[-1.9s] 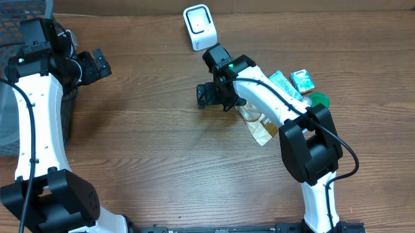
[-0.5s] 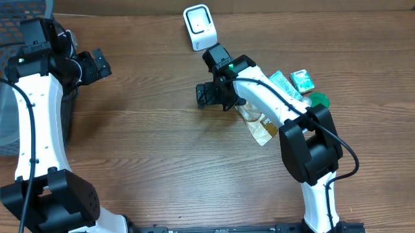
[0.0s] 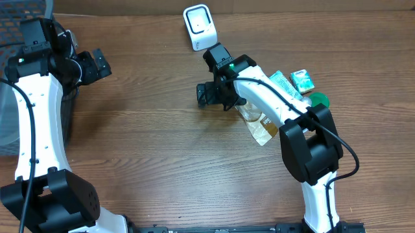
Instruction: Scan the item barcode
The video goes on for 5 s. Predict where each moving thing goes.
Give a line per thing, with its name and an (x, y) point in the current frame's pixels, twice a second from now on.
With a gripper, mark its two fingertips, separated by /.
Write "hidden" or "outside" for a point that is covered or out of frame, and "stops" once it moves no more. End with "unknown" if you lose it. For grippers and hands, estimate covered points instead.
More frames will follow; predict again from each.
robot's right gripper: (202, 103)/(230, 101) (207, 80)/(238, 79) (223, 59)/(256, 60) (247, 52)/(284, 51) (301, 104)/(340, 93) (352, 196)/(390, 181) (385, 223)/outside (349, 204)/(386, 196) (335, 176)/(369, 166) (302, 134)/(337, 121) (279, 134)/(311, 125)

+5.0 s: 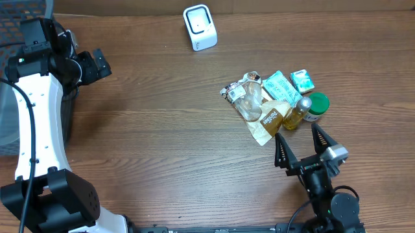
robot's left gripper: (79, 82)/(109, 67) (79, 82)/(109, 67) (79, 82)/(109, 67) (79, 82)/(109, 67) (77, 80)/(107, 65) (30, 81)/(77, 66) (71, 135)/(109, 121) (112, 179)/(143, 169) (110, 171)/(141, 162) (82, 129)/(125, 131) (68, 132)/(119, 139)

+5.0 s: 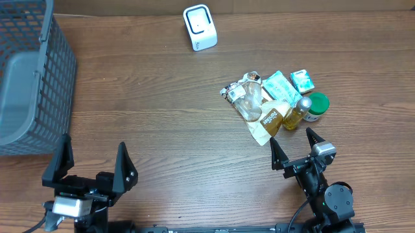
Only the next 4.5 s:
robot's left gripper: (68, 132)/(119, 139) (77, 132)/(123, 135) (92, 133)/(128, 127) (98, 140)/(132, 133) stops

